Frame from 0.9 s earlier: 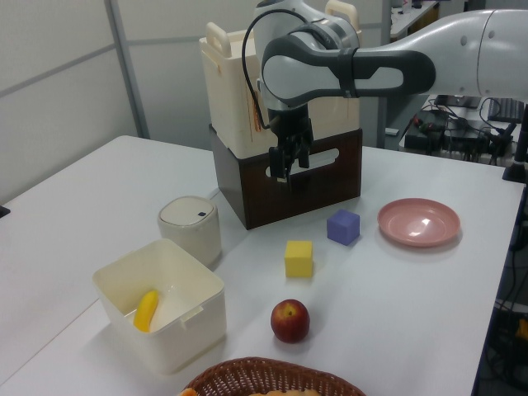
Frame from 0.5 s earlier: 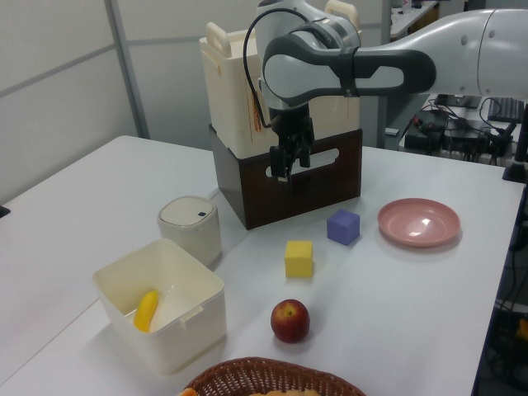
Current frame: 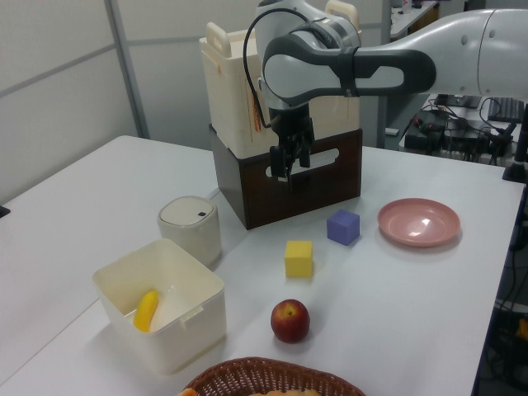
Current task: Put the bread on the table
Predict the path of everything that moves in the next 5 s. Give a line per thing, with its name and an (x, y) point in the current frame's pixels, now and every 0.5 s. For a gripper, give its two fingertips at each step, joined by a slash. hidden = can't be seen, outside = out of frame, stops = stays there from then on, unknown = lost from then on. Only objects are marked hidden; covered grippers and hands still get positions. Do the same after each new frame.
golden bread roll: (188, 394) (188, 394) (188, 394) (188, 394) (188, 394) (188, 394) (188, 394) (188, 394) (194, 394) (244, 306) (283, 248)
gripper: (306, 168)/(288, 189) (305, 168)/(288, 189) (306, 173)/(290, 194) (293, 193)/(280, 217) (275, 235)/(266, 264) (252, 296)/(234, 330) (220, 369)/outside (206, 394)/outside outside (242, 289)/(239, 293) (287, 224)/(285, 227)

